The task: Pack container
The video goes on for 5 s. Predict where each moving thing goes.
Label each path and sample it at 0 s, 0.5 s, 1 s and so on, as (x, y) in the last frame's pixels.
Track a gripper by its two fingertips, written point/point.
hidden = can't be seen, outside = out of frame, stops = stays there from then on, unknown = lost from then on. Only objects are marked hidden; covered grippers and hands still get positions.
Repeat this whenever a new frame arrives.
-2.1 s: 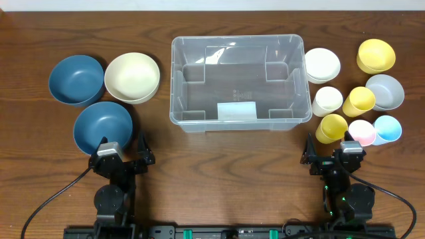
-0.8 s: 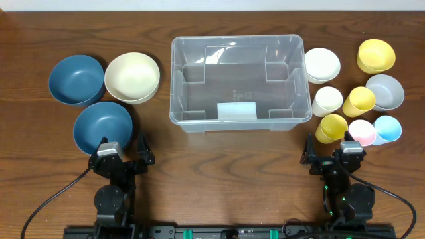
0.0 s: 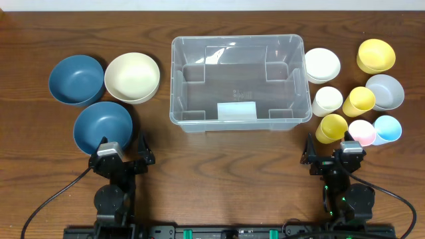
robot's left gripper: (107, 138)/(140, 132) (107, 138)/(140, 132) (107, 138)/(140, 132) (107, 138)/(140, 132) (107, 138)/(140, 132) (107, 138)/(140, 132) (118, 140)/(151, 137) (119, 129)/(154, 128) (121, 123)/(157, 120) (127, 120)/(160, 116) (126, 113)/(159, 108)
robot's right gripper: (307, 133)/(343, 133) (307, 133)/(343, 133) (307, 133)/(343, 133) (307, 133)/(343, 133) (307, 133)/(343, 133) (307, 133)/(343, 133) (301, 136)/(335, 132) (302, 121)/(338, 116) (298, 99)/(333, 96) (336, 75)/(371, 88) (337, 53)/(367, 63)

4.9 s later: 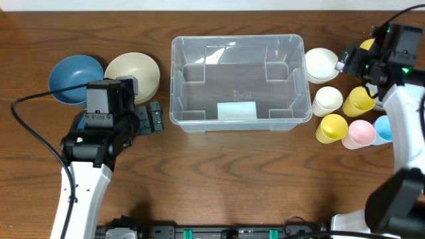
small white bowl: (322, 66) (322, 66) (322, 66) (320, 65) (324, 56) (340, 34) (314, 31) (265, 47) (263, 61) (265, 70) (268, 72)
robot's left gripper: (127, 114)/(161, 110) (96, 112)/(133, 102) (65, 115)/(104, 97) stops
robot's right gripper: (339, 54)/(370, 65) (326, 56)/(353, 64) (323, 59)/(341, 65) (328, 65)/(336, 67) (333, 66)/(333, 66) (359, 37)/(359, 37) (335, 30)/(335, 30) (269, 49)/(269, 49) (274, 59)/(274, 59) (278, 58)/(287, 56) (275, 49)/(291, 47)

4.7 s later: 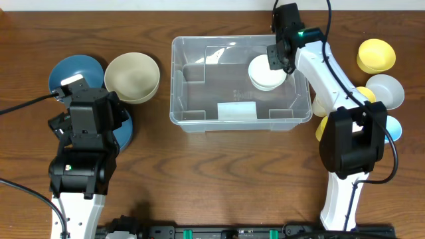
small yellow bowl: (376, 56) (376, 56) (376, 56) (376, 56) (377, 60) (376, 63) (366, 26) (308, 16) (269, 37) (267, 54) (268, 65)
robot's right gripper: (277, 61)/(288, 60) (303, 27)/(327, 28) (374, 43)/(396, 54) (390, 55)/(409, 67) (384, 71)/(396, 79) (391, 73)/(391, 73) (403, 34)/(403, 34) (306, 11)/(306, 11) (286, 42)/(286, 42) (285, 54)/(285, 54) (273, 61)/(291, 62)

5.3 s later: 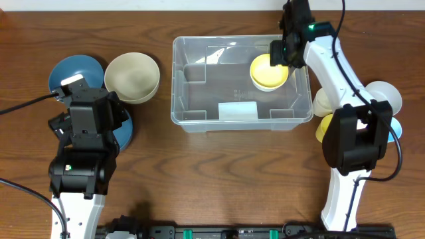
small grey bowl: (382, 99) (382, 99) (382, 99) (382, 99) (381, 99) (388, 94) (399, 85) (401, 50) (318, 27) (270, 50) (270, 68)
robot's right gripper: (271, 57)/(289, 57) (308, 34)/(331, 40) (410, 73)/outside (408, 104)/(422, 121) (398, 105)/(409, 116) (396, 113)/(400, 117) (401, 111)/(401, 111) outside (316, 29)/(316, 29) (290, 53)/(290, 53) (279, 62)/(297, 64)

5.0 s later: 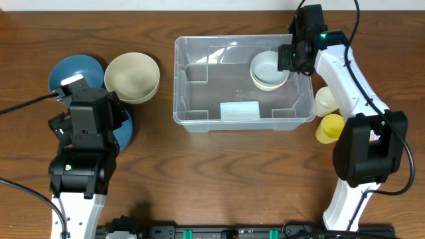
yellow cup: (355, 103) (355, 103) (355, 103) (355, 103) (355, 103) (355, 103) (355, 103) (355, 103) (355, 103) (354, 102) (357, 94)
robot's right gripper: (279, 62)/(297, 64) (277, 56)/(297, 57) (363, 63)/(389, 78) (374, 93)/(393, 109) (364, 102)/(380, 115) (365, 102)/(378, 113) (357, 107)/(370, 119) (366, 97)/(380, 109) (364, 98)/(378, 110) (366, 101)/(368, 103) (372, 96)/(372, 96)

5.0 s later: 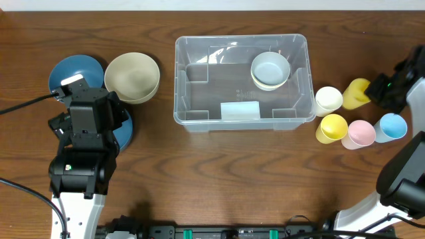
yellow cup: (357, 94) (369, 50) (311, 79) (289, 95) (291, 104) (292, 111) stops
robot's right gripper: (372, 96)/(372, 96) (382, 54)/(382, 54) (305, 67)/(305, 67) (300, 98)/(300, 98) (301, 103)/(301, 103) (299, 103)/(307, 103) (296, 101)/(303, 101) (291, 62)/(314, 62) (337, 58)/(361, 62) (355, 57)/(381, 64) (380, 90)/(404, 107)

